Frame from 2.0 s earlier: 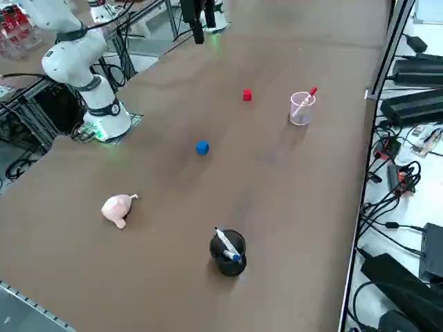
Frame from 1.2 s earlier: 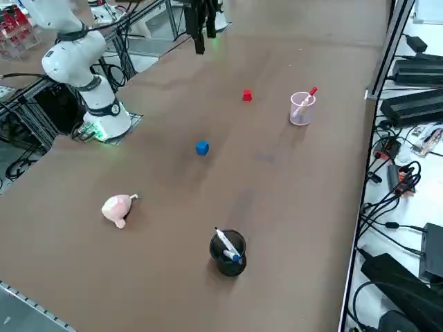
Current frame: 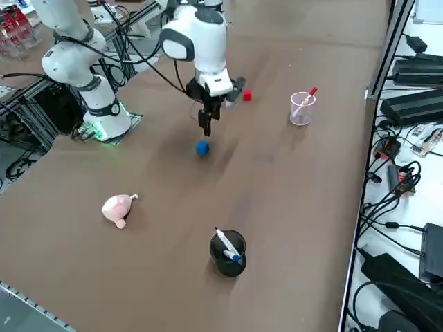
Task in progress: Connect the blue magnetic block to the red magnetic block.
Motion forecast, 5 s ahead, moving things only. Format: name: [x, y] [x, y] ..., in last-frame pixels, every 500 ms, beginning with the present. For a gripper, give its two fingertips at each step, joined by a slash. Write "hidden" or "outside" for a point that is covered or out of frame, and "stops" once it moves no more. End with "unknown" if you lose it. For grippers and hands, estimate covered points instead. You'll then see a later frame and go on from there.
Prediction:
blue magnetic block: [202, 147] [202, 147] [202, 147] [202, 147] [203, 148] [204, 148] [209, 148] [220, 148] [223, 148] stops
gripper: [207, 136]/[217, 120] [206, 144]/[218, 130] [203, 147]/[215, 133] [198, 152]/[209, 138] [197, 155]/[207, 142] [200, 156]/[206, 147] [209, 153]/[214, 146] [219, 154]/[224, 146] [224, 157]/[228, 149] [223, 158]/[229, 147] [226, 149]/[235, 133]

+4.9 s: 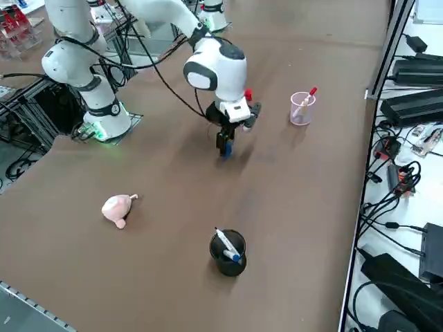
gripper: [223, 154]/[232, 138] [235, 129]/[242, 114] [245, 106]/[249, 92] [253, 93]/[255, 80] [254, 91]/[253, 80] [252, 92]/[250, 81] [248, 94]/[247, 83] [247, 98]/[246, 88] [247, 100]/[246, 90] stops

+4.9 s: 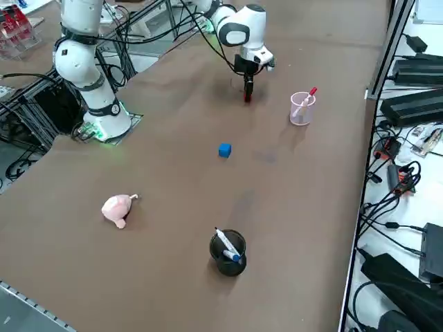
red magnetic block: [247, 96] [248, 97] [249, 98] [247, 100] [245, 102] [243, 104] [240, 117] [237, 130] [235, 136] [233, 139] [232, 141]
gripper: [247, 101]/[246, 93] [247, 102]/[246, 95] [248, 102]/[249, 96] [250, 99]/[256, 94] [243, 97]/[252, 94] [237, 107]/[248, 106] [234, 125]/[246, 126] [232, 133]/[244, 134] [229, 140]/[241, 141] stops

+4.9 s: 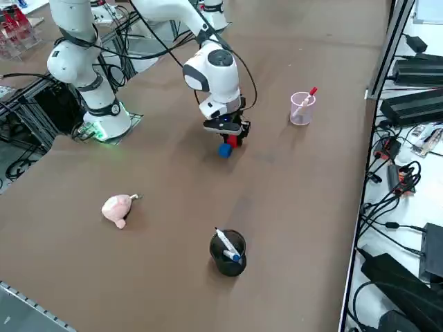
gripper: [228, 142]/[239, 144] [228, 142]/[239, 144] [227, 143]/[238, 144] [226, 143]/[237, 145] [225, 143]/[236, 145] [224, 144]/[235, 146] [220, 140]/[241, 142] [223, 126]/[247, 123] [229, 117]/[251, 106] [229, 113]/[246, 95] [233, 79]/[249, 61]

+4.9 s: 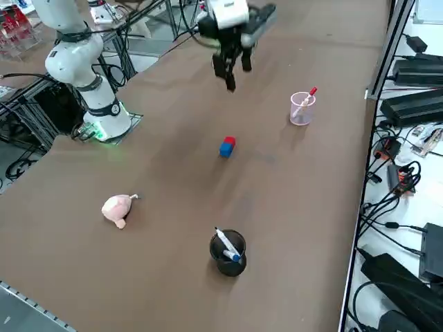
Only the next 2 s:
gripper: [231, 89]/[248, 71] [234, 57]/[249, 39] [221, 37]/[232, 20] [212, 35]/[221, 19] [210, 37]/[221, 22]

